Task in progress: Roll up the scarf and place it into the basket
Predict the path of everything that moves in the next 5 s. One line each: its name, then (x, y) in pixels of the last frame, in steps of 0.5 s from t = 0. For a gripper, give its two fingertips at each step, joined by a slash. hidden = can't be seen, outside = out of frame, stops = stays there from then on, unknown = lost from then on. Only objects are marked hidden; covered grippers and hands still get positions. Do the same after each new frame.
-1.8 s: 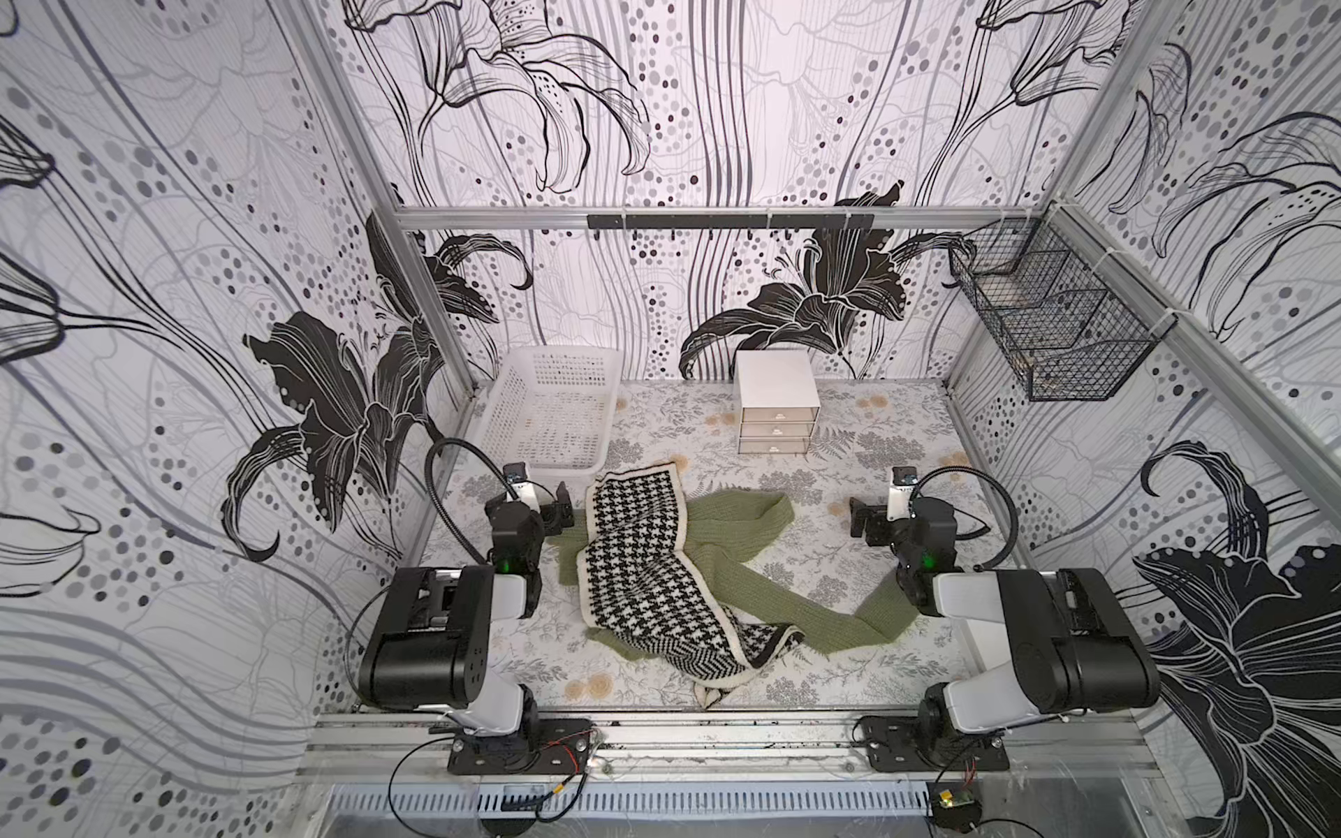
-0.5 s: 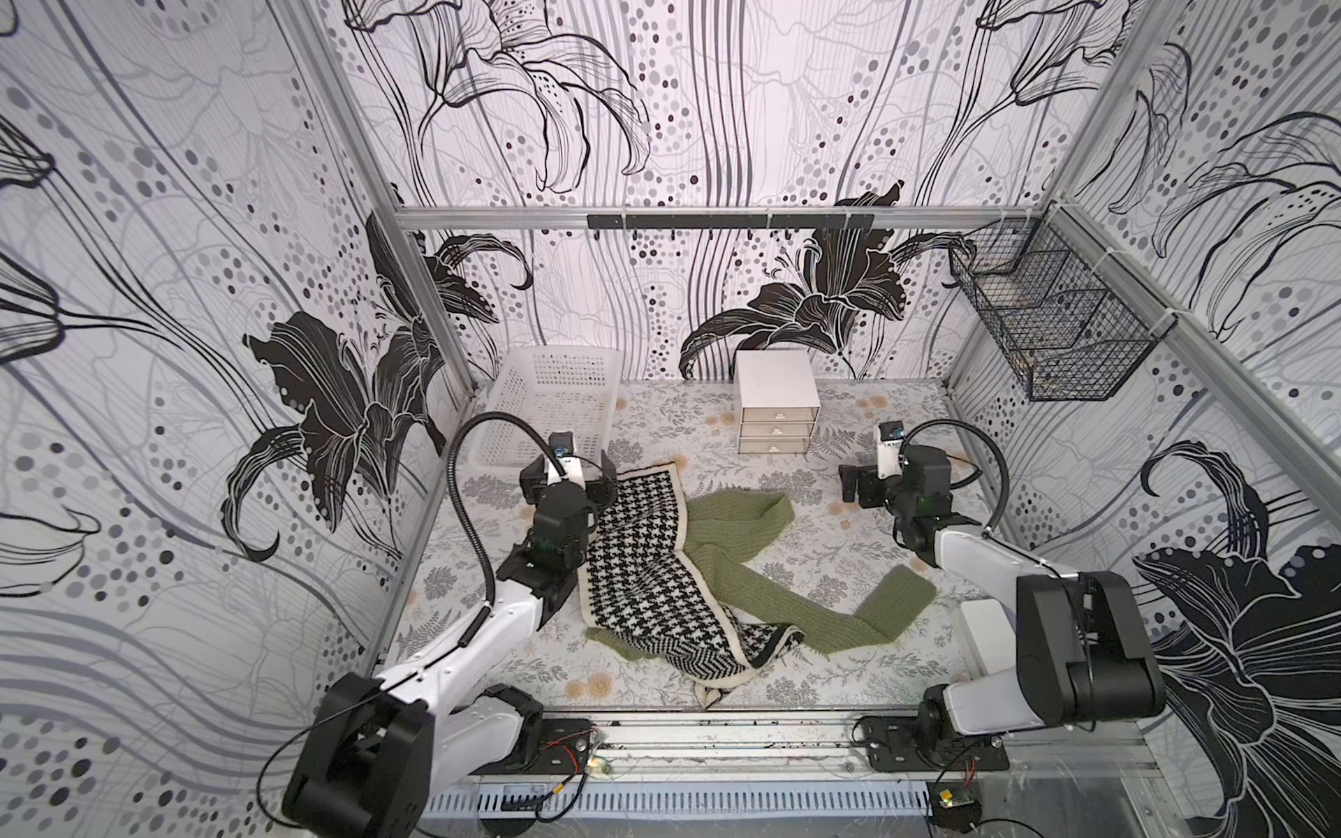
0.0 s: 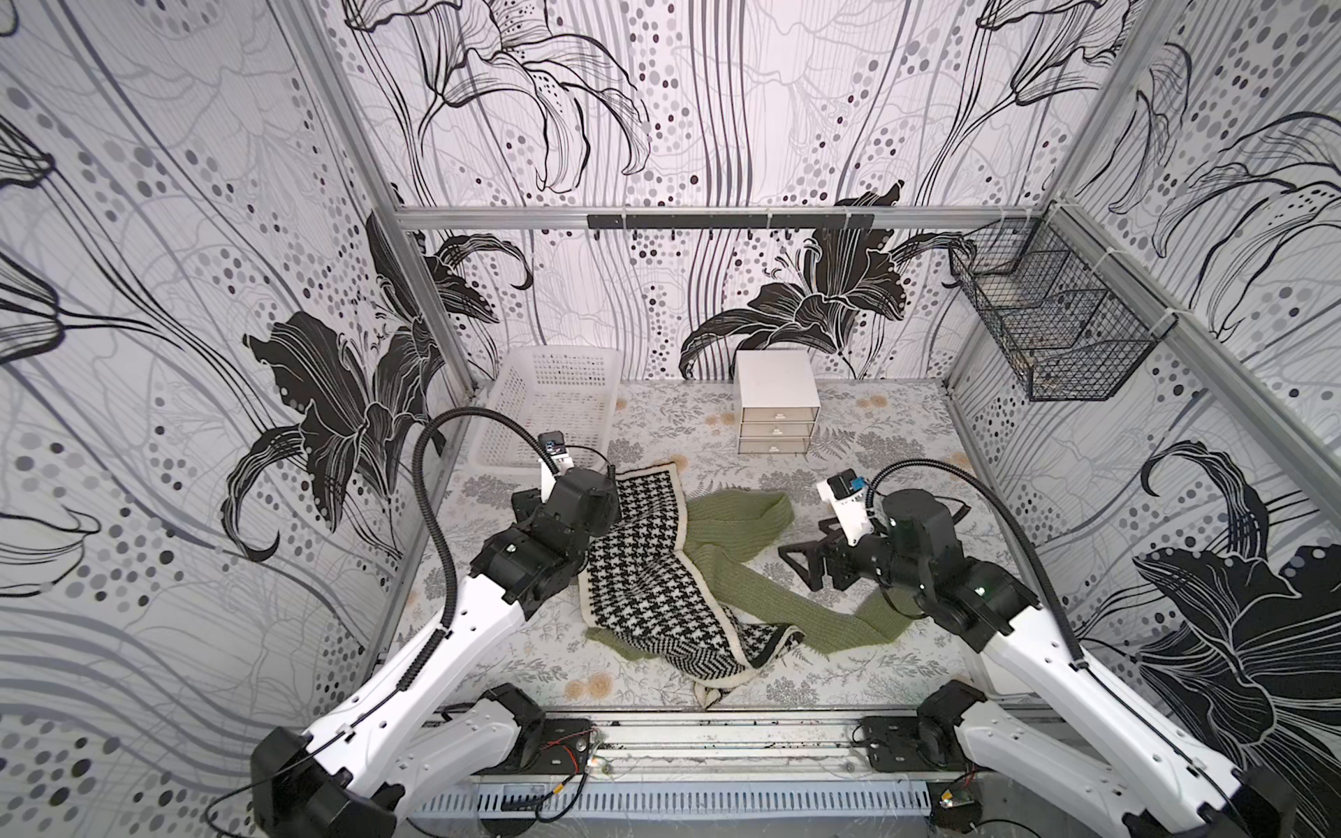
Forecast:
black-and-white houndstooth scarf: (658, 587) (658, 587) (658, 587) (658, 587) (658, 587) (660, 587) (731, 536) (776, 572) (811, 601) (812, 601) (792, 583)
robot's left gripper: (538, 492)/(599, 480) (478, 511)/(526, 474) (460, 519)/(503, 477) (468, 518)/(510, 476) (471, 514)/(512, 473) (479, 515)/(518, 475) (567, 495)/(606, 472) (605, 547)/(651, 530) (608, 624)/(653, 610) (612, 597)/(655, 580) (612, 560)/(613, 560)
robot's right gripper: (779, 552)/(817, 527) (685, 511)/(720, 492) (639, 472)/(674, 451) (636, 488)/(668, 466) (649, 482)/(665, 471) (674, 478)/(675, 477) (815, 333)/(817, 332) (1019, 374)/(1021, 374) (971, 400)/(973, 400) (969, 404)/(971, 403) (956, 393)/(958, 393)

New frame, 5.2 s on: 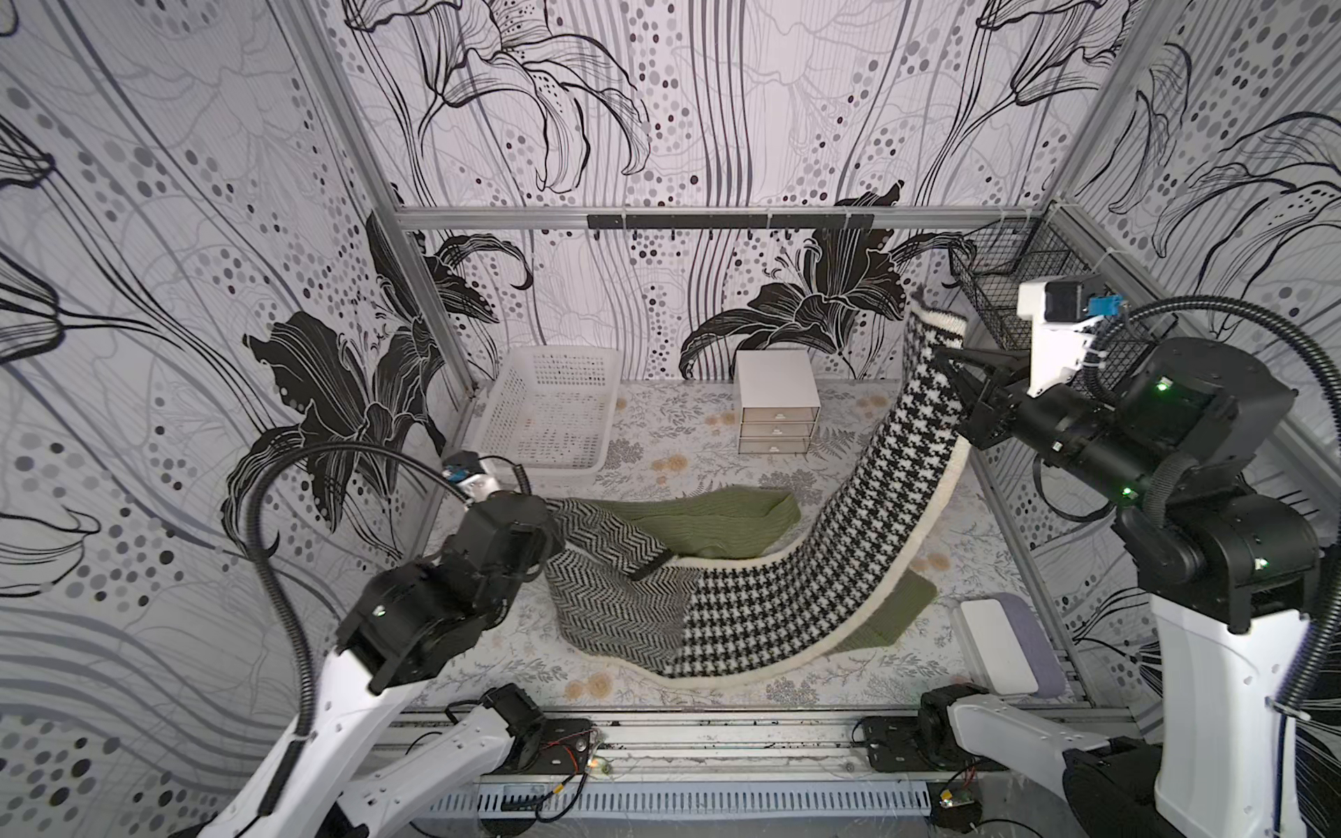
black-and-white houndstooth scarf: (780, 572) (754, 515) (756, 526) (743, 530) (738, 532) (756, 531) (795, 530) (835, 528) (796, 545) (773, 556) (762, 562)
olive green scarf: (740, 570) (740, 570) (756, 564) (756, 564) (756, 564) (759, 564) stops
robot's left gripper: (536, 510)/(537, 510) (592, 459)/(596, 458) (547, 509)/(593, 481) (542, 608)/(583, 568) (547, 608)/(551, 604) (542, 546)/(543, 545) (546, 514)/(546, 513) (683, 450)/(684, 450) (468, 512)/(468, 511) (449, 576)/(450, 575) (422, 572)/(451, 521)
robot's right gripper: (940, 352)/(942, 352) (982, 331)/(984, 331) (1011, 346)/(1013, 346) (963, 396)/(964, 396) (958, 397)/(959, 397) (980, 354)/(982, 353) (1094, 290)/(1096, 290) (1083, 294)/(1085, 294) (1128, 280)/(1131, 280) (1052, 305)/(1054, 305) (1019, 310)/(1021, 310)

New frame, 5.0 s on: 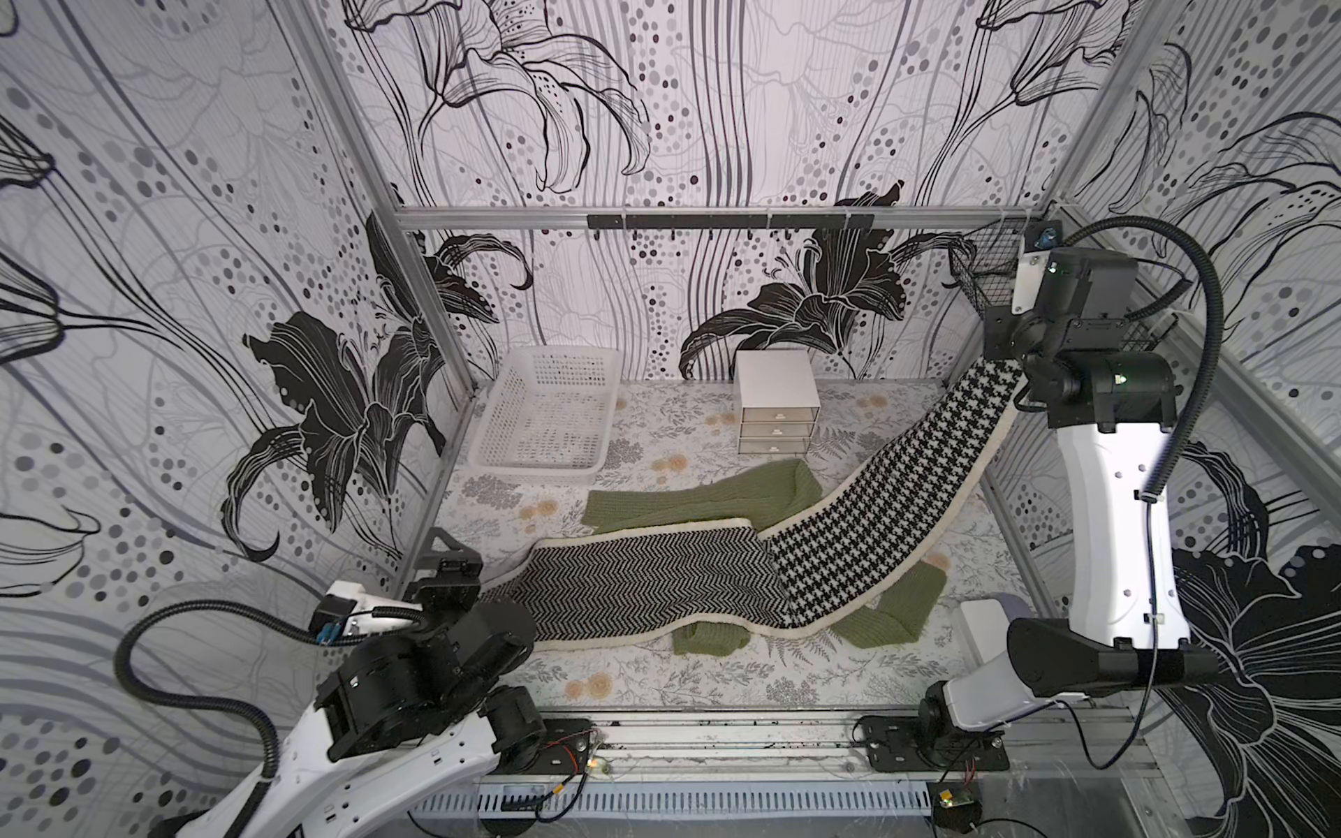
black-and-white houndstooth scarf: (765, 561) (725, 570) (696, 580) (696, 580) (712, 575) (742, 566) (746, 563) (750, 560) (765, 553) (764, 549) (754, 550)
olive green scarf: (769, 564) (769, 564) (769, 564) (769, 564) (770, 563) (773, 561) (775, 560) (777, 559) (788, 553) (797, 546) (798, 545)
robot's left gripper: (419, 580)/(444, 530) (504, 476)/(558, 441) (536, 572)/(580, 540) (532, 573)/(575, 538) (521, 574)/(565, 538) (555, 570)/(598, 541) (628, 575)/(675, 567) (627, 552)/(678, 552) (633, 591)/(665, 595) (571, 556)/(593, 549) (503, 536)/(558, 514)
robot's right gripper: (1023, 309)/(1025, 309) (893, 357)/(894, 356) (797, 547)/(798, 546) (751, 581)/(776, 570) (762, 560)/(763, 559) (850, 515)/(851, 514) (846, 523)/(848, 522) (860, 516)/(861, 516) (875, 508)/(877, 508) (888, 489)/(889, 488) (865, 481)/(879, 478)

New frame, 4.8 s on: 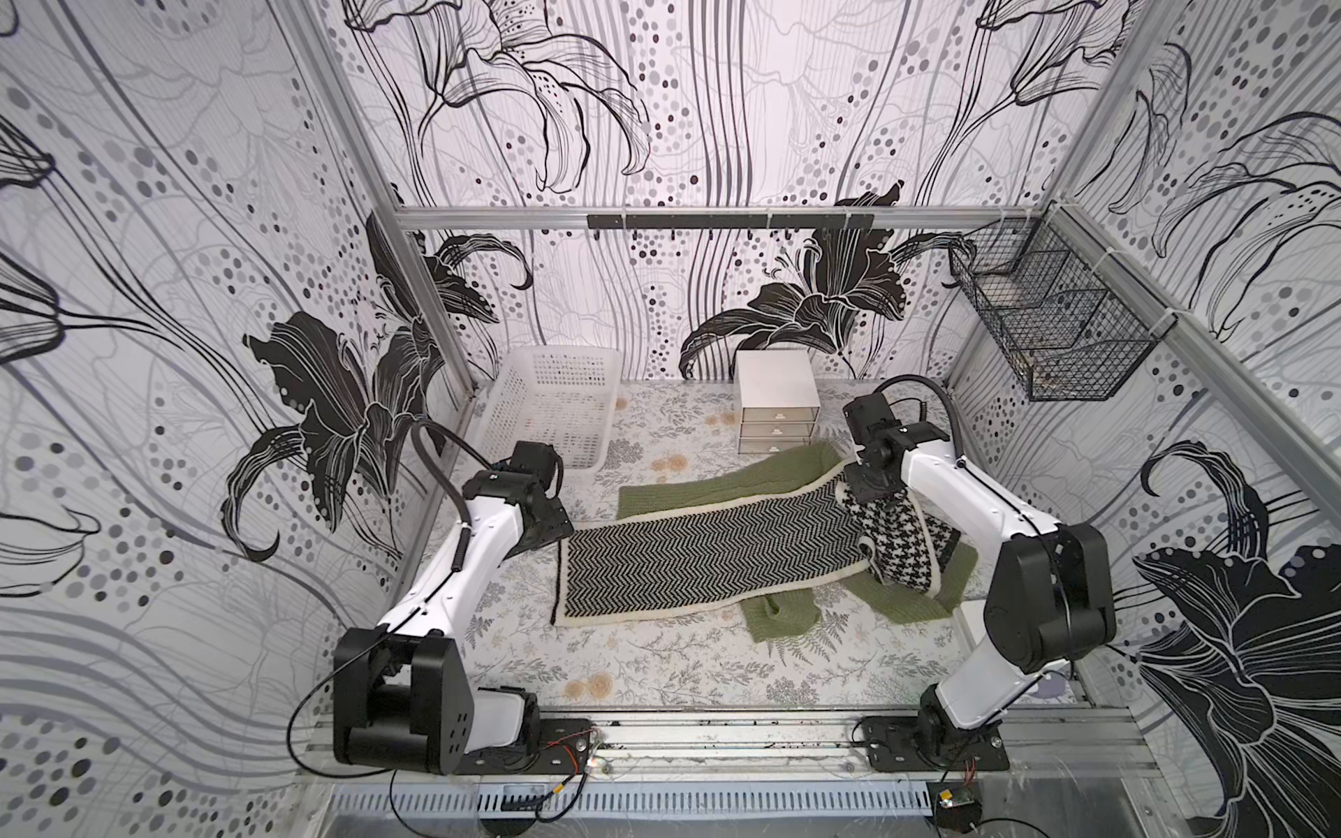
robot's left gripper: (497, 554)/(552, 532) (511, 546)/(566, 525) (529, 543)/(582, 524) (533, 541)/(586, 523) (525, 532)/(578, 512) (571, 533)/(623, 520) (543, 523)/(588, 494) (538, 530)/(583, 500) (541, 529)/(585, 499) (543, 524)/(586, 493) (572, 535)/(615, 507)
robot's right gripper: (878, 485)/(879, 484) (858, 484)/(887, 478) (925, 522)/(958, 533) (923, 519)/(924, 519) (705, 512)/(737, 506) (775, 476)/(809, 474) (696, 479)/(720, 473) (697, 495)/(699, 494) (732, 464)/(733, 463) (764, 401)/(765, 401) (715, 523)/(763, 505)

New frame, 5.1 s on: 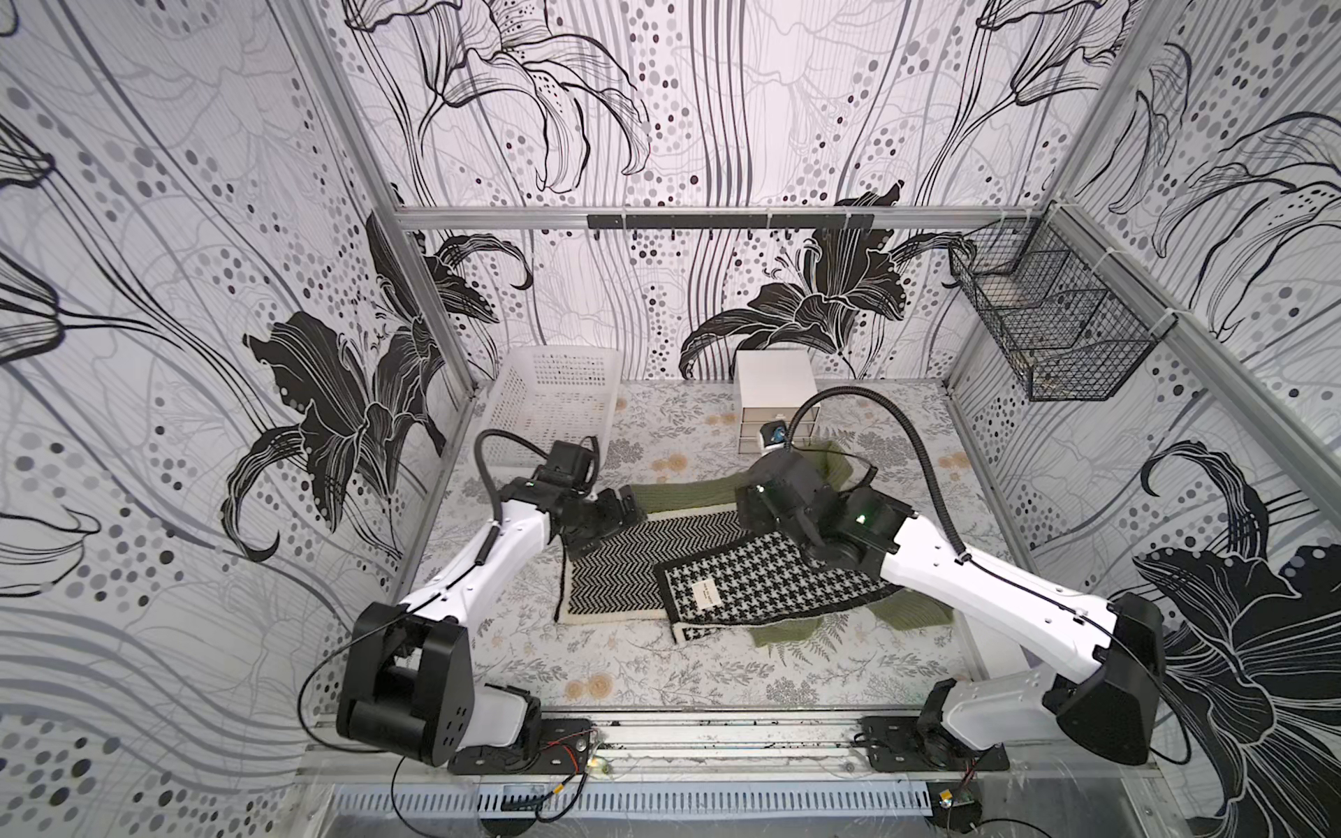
black-and-white houndstooth scarf: (733, 566) (733, 566) (738, 561) (731, 532) (717, 528) (725, 551) stops
robot's left gripper: (600, 543)/(644, 517) (664, 620)/(704, 598) (706, 594)/(707, 593) (651, 430)/(652, 429) (594, 468)/(595, 467) (580, 506)/(581, 506) (577, 502)/(578, 502) (593, 504)/(594, 504) (572, 515)/(574, 514) (547, 566)/(581, 533) (568, 572)/(602, 546)
robot's right gripper: (739, 495)/(786, 484) (785, 526)/(827, 517) (798, 526)/(841, 517) (802, 502)/(846, 494) (821, 506)/(867, 502) (845, 543)/(886, 551) (879, 517)/(880, 517) (901, 530)/(902, 531) (891, 513)/(893, 514) (859, 514)/(893, 516) (859, 510)/(893, 513)

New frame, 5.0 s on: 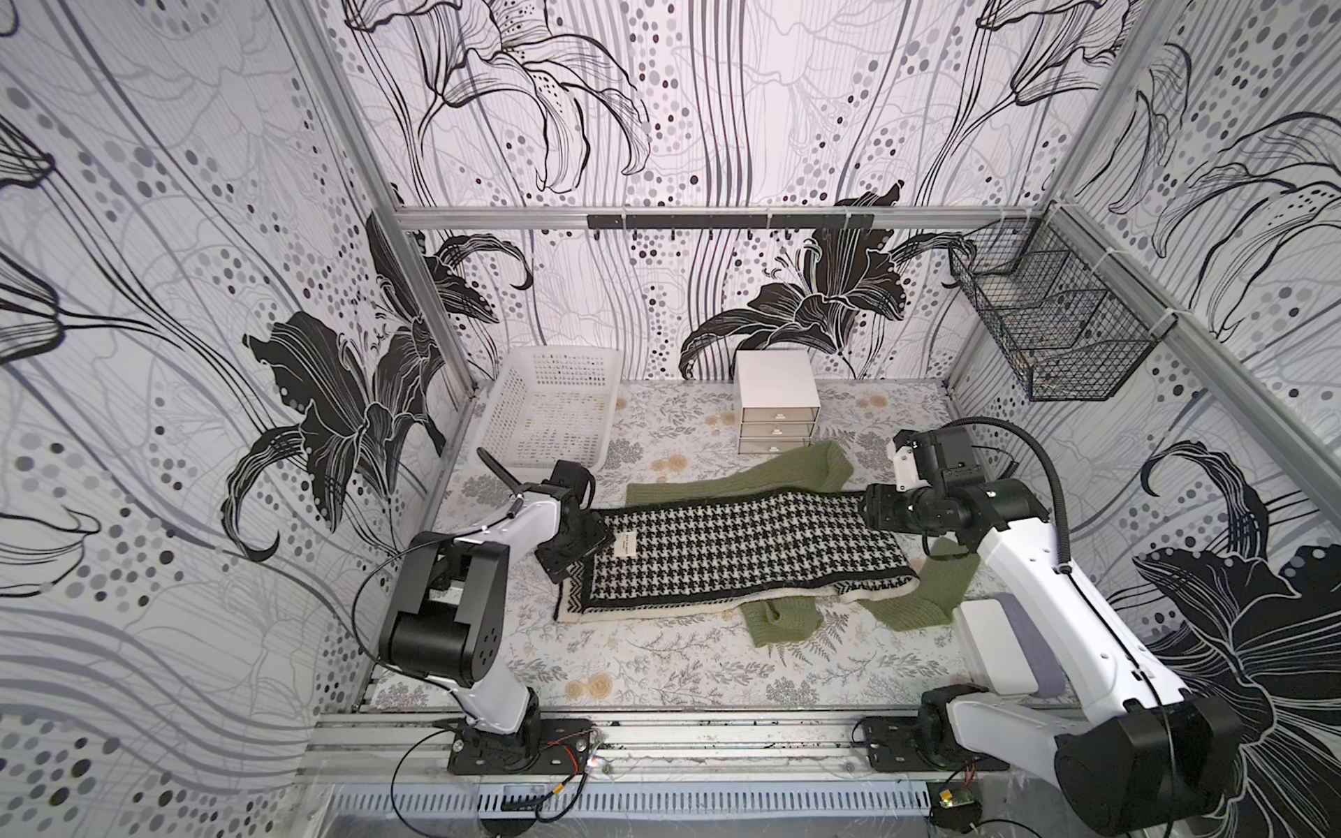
black-and-white houndstooth scarf: (735, 551) (730, 550) (764, 536) (713, 504) (662, 472) (617, 441) (668, 433) (711, 431) (659, 511) (655, 522) (708, 500)
robot's left gripper: (567, 572)/(602, 546) (586, 562)/(589, 560) (664, 447)/(666, 447) (813, 349)/(814, 349) (606, 203)/(607, 202) (579, 292)/(580, 292) (821, 262)/(821, 261) (610, 287)/(611, 286) (548, 415)/(549, 414) (549, 415)/(550, 415) (542, 426)/(543, 426)
robot's right gripper: (859, 510)/(893, 513) (861, 510)/(896, 512) (871, 507)/(910, 511) (920, 502)/(958, 515) (919, 501)/(956, 514) (918, 501)/(956, 514) (919, 508)/(957, 522) (918, 507)/(954, 524) (822, 546)/(849, 556) (825, 549)/(826, 549) (910, 511)/(911, 511)

